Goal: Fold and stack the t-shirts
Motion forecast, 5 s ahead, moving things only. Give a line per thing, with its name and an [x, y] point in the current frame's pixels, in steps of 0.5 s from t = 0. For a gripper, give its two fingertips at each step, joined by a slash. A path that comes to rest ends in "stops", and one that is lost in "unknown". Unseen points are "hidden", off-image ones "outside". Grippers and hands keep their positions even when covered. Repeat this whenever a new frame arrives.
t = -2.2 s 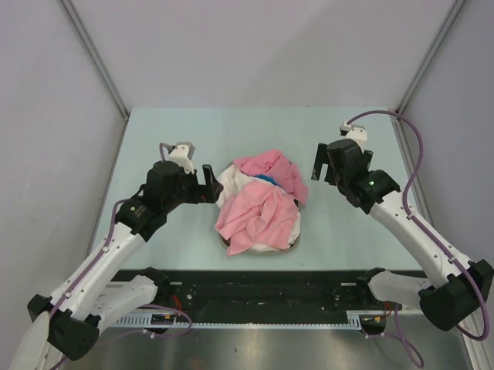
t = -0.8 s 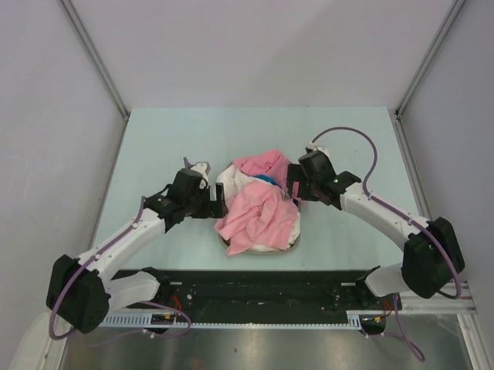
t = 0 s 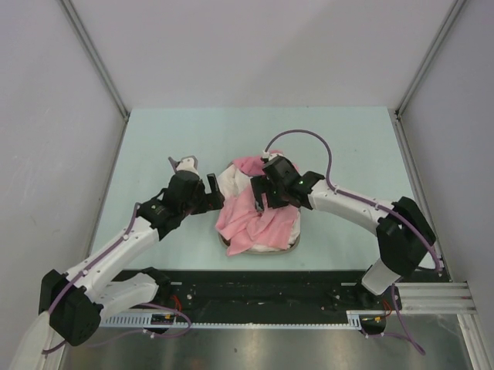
light pink t-shirt: [257, 216] [276, 194] [332, 164] [344, 204] stops
grey laundry basket: [260, 208] [260, 208] [260, 208] [260, 208] [260, 208] [260, 208] [252, 178] [204, 151] [157, 135] [140, 136] [140, 136]
white t-shirt: [257, 213] [257, 213] [257, 213] [257, 213] [257, 213] [257, 213] [241, 179] [195, 153] [151, 138] [135, 139] [135, 139]
darker pink t-shirt: [275, 171] [275, 171] [275, 171] [275, 171] [275, 171] [275, 171] [275, 150] [222, 123] [170, 106] [151, 106] [151, 106]
robot's left gripper: [198, 202]/[223, 197] [202, 202]/[226, 197] [230, 206]/[255, 208] [280, 187]/[306, 192] [288, 217]/[313, 228] [289, 225]/[303, 231] [274, 209]/[274, 210] [215, 165]/[216, 165] [184, 150]/[185, 150] [161, 147]/[184, 144] [215, 156]/[242, 160]
robot's right gripper: [257, 206]/[279, 201] [277, 180]/[278, 180] [372, 143]/[373, 143] [337, 174]/[359, 182] [356, 165]/[381, 178] [351, 170]/[376, 183] [336, 168]/[361, 180] [314, 166]/[338, 177] [301, 168]/[325, 177] [306, 168]/[331, 176] [311, 179]/[340, 184]

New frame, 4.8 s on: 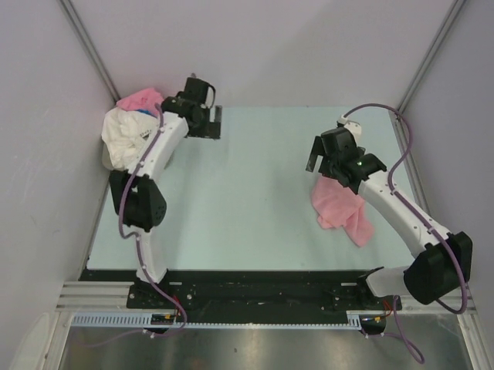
light pink t-shirt: [344, 203] [344, 203] [344, 203] [344, 203] [341, 202] [275, 186] [296, 198] [303, 201] [303, 201] [295, 198] [241, 169]
robot's left gripper: [188, 136]/[215, 138] [232, 203]/[257, 206] [242, 211]/[265, 215] [242, 210]/[266, 214] [237, 206]/[261, 210] [218, 198]/[244, 201] [218, 198]/[244, 201] [217, 200]/[243, 202] [188, 189]/[214, 182] [190, 196]/[215, 189] [193, 187]/[218, 181]
robot's right gripper: [313, 165]/[340, 172] [316, 204]/[343, 205] [324, 220]/[343, 221] [335, 222]/[335, 222] [300, 184]/[300, 184] [266, 111]/[266, 111] [365, 167]/[375, 171] [281, 183]/[310, 178] [251, 218]/[273, 204] [262, 205]/[262, 205] [243, 156]/[243, 156]

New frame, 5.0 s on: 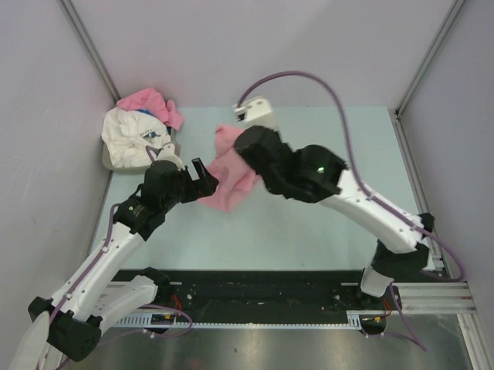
light pink t-shirt: [235, 166] [299, 215] [299, 216] [299, 216] [299, 216] [299, 216] [299, 216] [298, 215] [287, 199] [296, 204] [297, 205]
robot's left gripper: [192, 187]/[217, 180] [194, 191]/[219, 185] [219, 201]/[244, 199] [219, 200]/[243, 198] [217, 200]/[242, 198] [216, 200]/[241, 199] [216, 200]/[240, 199] [214, 199]/[239, 198] [206, 183]/[232, 181] [209, 186]/[234, 185] [238, 175]/[262, 173]
robot's right gripper: [263, 147]/[263, 147] [332, 195]/[362, 194] [290, 193]/[313, 189] [286, 204]/[296, 202] [290, 208]/[291, 208] [292, 206]/[296, 205] [290, 212]/[292, 211] [283, 181]/[283, 181] [333, 117]/[333, 117] [361, 153]/[387, 160] [331, 154]/[361, 160]

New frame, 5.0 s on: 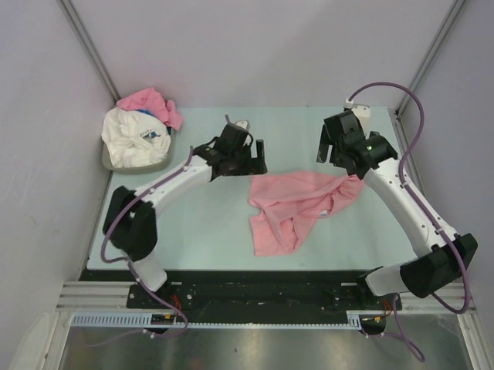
light pink t-shirt: [297, 205] [297, 205] [296, 201] [292, 195] [250, 181] [234, 186] [234, 186] [254, 195] [268, 204] [274, 210] [274, 210]
robot's left gripper: [241, 171]/[265, 170] [250, 173]/[269, 172] [257, 177]/[259, 177] [249, 138]/[249, 138] [196, 113]/[196, 113] [216, 197]/[216, 197] [214, 192]/[214, 192] [214, 190]/[214, 190] [214, 197]/[214, 197] [217, 195]/[217, 195] [220, 182]/[220, 182]
robot's right gripper: [329, 155]/[360, 161] [329, 164]/[360, 168] [327, 169]/[357, 172] [326, 169]/[356, 173] [322, 166]/[351, 170] [266, 172]/[291, 168] [253, 187]/[275, 181] [283, 193]/[283, 193] [295, 225]/[306, 223] [299, 176]/[324, 182] [276, 138]/[294, 140]

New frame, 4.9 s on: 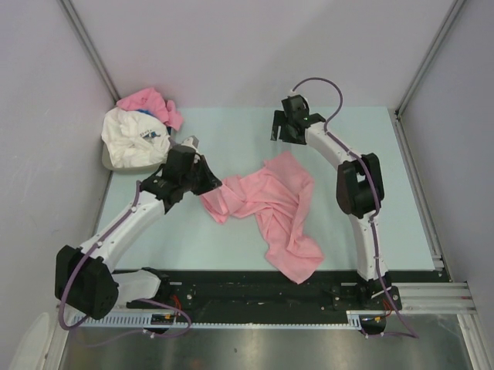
light pink t-shirt: [274, 210] [274, 210] [273, 204] [271, 199] [254, 178] [241, 162] [274, 232] [277, 262] [276, 251] [270, 226] [265, 209]
robot's left gripper: [220, 183]/[220, 183] [217, 180]/[217, 180] [215, 178]/[215, 178] [211, 169]/[211, 169] [179, 104]/[179, 104] [64, 148]/[64, 148] [129, 136]/[129, 136] [196, 177]/[196, 177] [203, 170]/[203, 170] [193, 144]/[193, 144] [193, 139]/[193, 139]
robot's right gripper: [276, 139]/[295, 141] [281, 153]/[298, 153] [285, 155]/[289, 155] [295, 151]/[295, 151] [320, 76]/[320, 76] [396, 101]/[396, 101] [376, 97]/[376, 97] [323, 159]/[323, 159] [328, 162]/[328, 162] [326, 132]/[326, 132] [312, 122]/[312, 122]

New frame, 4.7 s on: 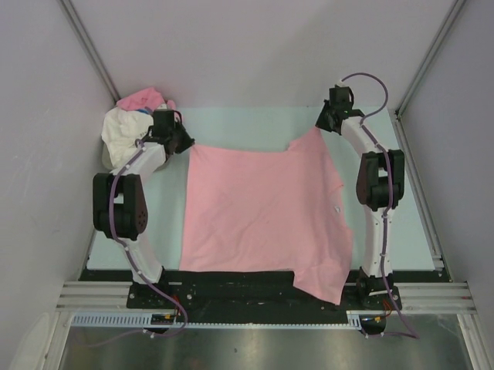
light pink t-shirt: [267, 213] [264, 205] [264, 206] [264, 206] [266, 203] [274, 194] [278, 189] [280, 186] stops
robot's left gripper: [193, 142]/[193, 142] [187, 132]/[193, 128] [179, 134]/[199, 120] [209, 165]/[227, 153] [210, 172]/[228, 160] [209, 159]/[227, 147] [202, 135]/[220, 123] [195, 121]/[215, 109] [215, 191]/[238, 185] [209, 228]/[233, 223] [193, 247]/[218, 239]
robot's right gripper: [319, 126]/[319, 126] [296, 113]/[316, 117] [300, 114]/[324, 118] [291, 146]/[312, 152] [294, 144]/[313, 151] [299, 130]/[318, 138] [302, 123]/[320, 132] [296, 105]/[318, 111] [297, 145]/[327, 149] [309, 219]/[338, 225] [308, 223]/[335, 231]

